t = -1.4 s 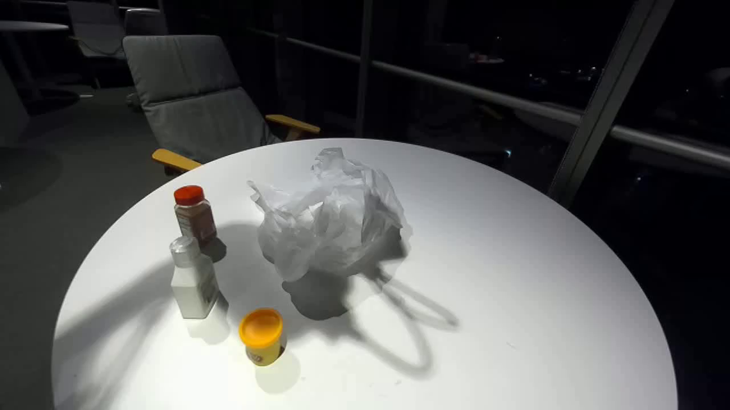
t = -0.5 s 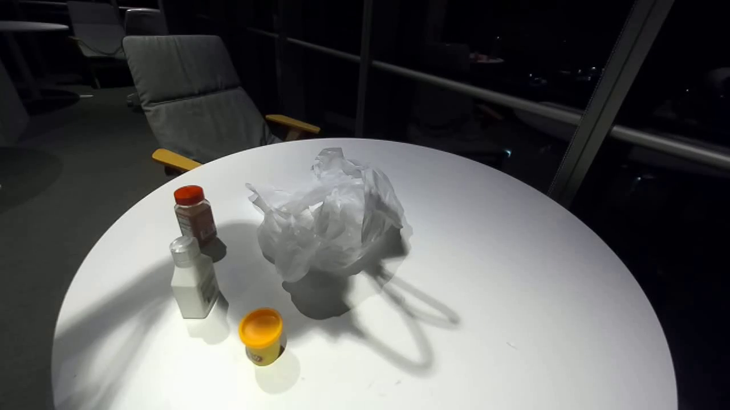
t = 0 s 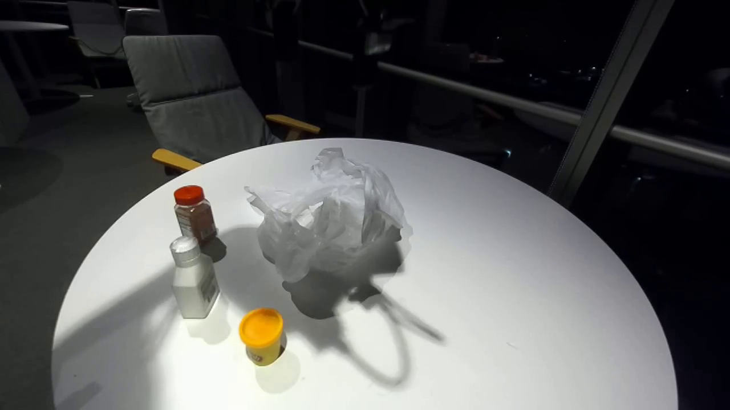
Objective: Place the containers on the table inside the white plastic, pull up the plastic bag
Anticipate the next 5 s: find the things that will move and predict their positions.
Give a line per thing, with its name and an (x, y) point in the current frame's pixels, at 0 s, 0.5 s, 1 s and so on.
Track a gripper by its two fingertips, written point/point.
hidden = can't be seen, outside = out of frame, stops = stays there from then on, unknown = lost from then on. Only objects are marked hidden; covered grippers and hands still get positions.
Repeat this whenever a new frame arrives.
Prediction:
yellow tub with orange lid: (262, 336) (262, 336) (262, 336) (262, 336) (262, 336) (262, 336) (262, 336) hidden (287, 346) (261, 320) (228, 271)
white bottle: (194, 280) hidden hidden hidden hidden (194, 280) hidden hidden hidden hidden (149, 297)
gripper: (367, 85)/(294, 64) (324, 247)/(266, 207) (287, 303)/(234, 251) (267, 340)/(213, 291) (268, 335)/(214, 296) (273, 332)/(218, 299) (299, 320)/(246, 293) (299, 382)/(249, 352) (302, 352)/(278, 336) (293, 328)/(269, 311) (238, 293)/(217, 280)

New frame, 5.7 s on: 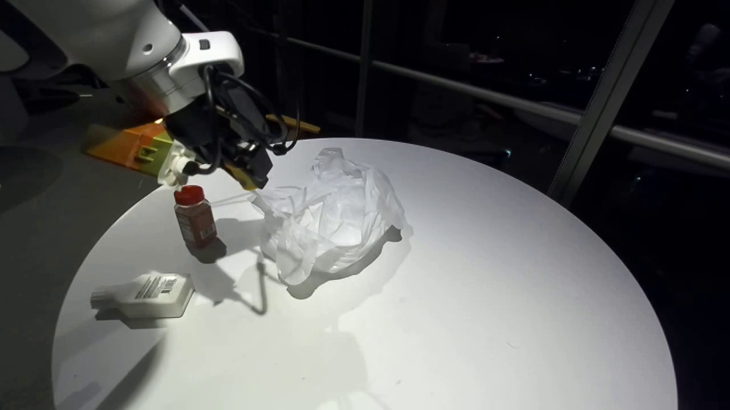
yellow tub with orange lid: (241, 172) (283, 153) (323, 212) (294, 216) stops
gripper: (264, 184)/(243, 178) (303, 158)/(285, 154) (338, 163)/(310, 160) (326, 101)/(284, 99) (282, 124)/(236, 116) (279, 133)/(233, 125) (252, 140)/(205, 138) (167, 126)/(119, 119) (155, 157)/(113, 150) (161, 173)/(124, 167) (181, 187)/(148, 182)

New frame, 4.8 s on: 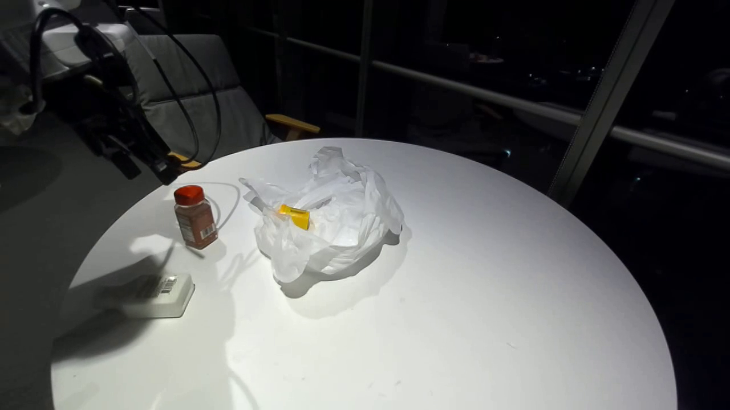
spice jar with red cap: (195, 216) (195, 216) (197, 217) (210, 206) (239, 166) (269, 155) (291, 180) (312, 196) (334, 229) (336, 236) (336, 236)
gripper: (172, 179)/(138, 175) (194, 193)/(162, 188) (206, 196)/(183, 191) (210, 199)/(194, 195) (225, 145)/(209, 145) (278, 127)/(264, 128) (293, 173)/(281, 176) (310, 157)/(299, 162) (329, 176)/(312, 184) (325, 93)/(295, 114) (337, 61)/(292, 86)

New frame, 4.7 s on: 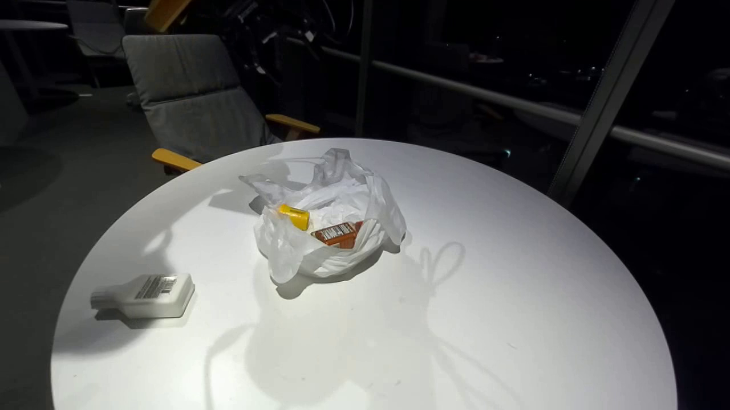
gripper: (322, 55)/(284, 80) (332, 106)/(283, 130) (229, 181)/(163, 202) (137, 199)/(43, 218) (176, 184)/(96, 208) (178, 191)/(99, 215) (147, 207)/(70, 246) (138, 220)/(77, 271) (159, 266)/(108, 322) (161, 269)/(116, 326) (166, 256)/(122, 309)

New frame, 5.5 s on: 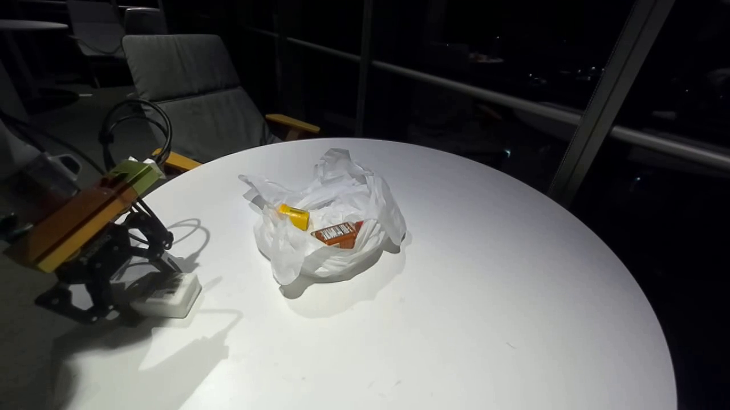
white bottle: (153, 294) (156, 274) (178, 205) (237, 134) (279, 146) (313, 180) (341, 213) stops
gripper: (169, 272)/(136, 313) (171, 261)/(143, 296) (171, 176)/(141, 205) (244, 118)/(222, 143) (287, 129)/(268, 150) (324, 159)/(301, 180) (307, 143)/(270, 165) (284, 133)/(243, 154) (300, 120)/(262, 144) (306, 142)/(274, 168) (328, 135)/(298, 163)

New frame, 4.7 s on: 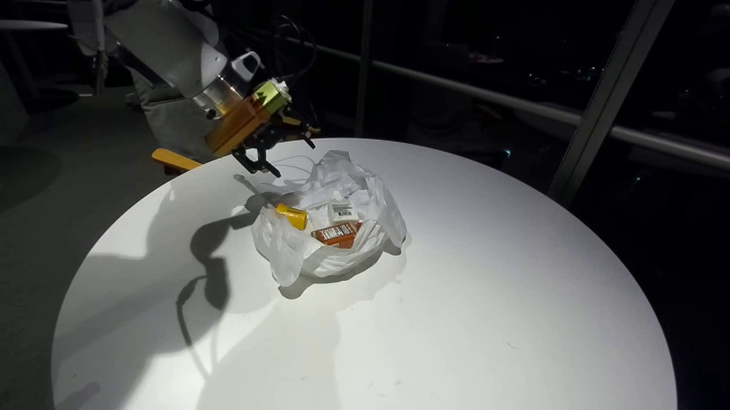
gripper: (313, 146)/(282, 173) (332, 132)/(302, 160) (334, 142)/(304, 170) (336, 144)/(314, 166) (333, 151)/(328, 157) (334, 156)/(333, 157) (303, 142)/(303, 142) (310, 167)/(296, 174) (304, 198)/(265, 221) (289, 207)/(234, 230) (305, 192)/(261, 220)

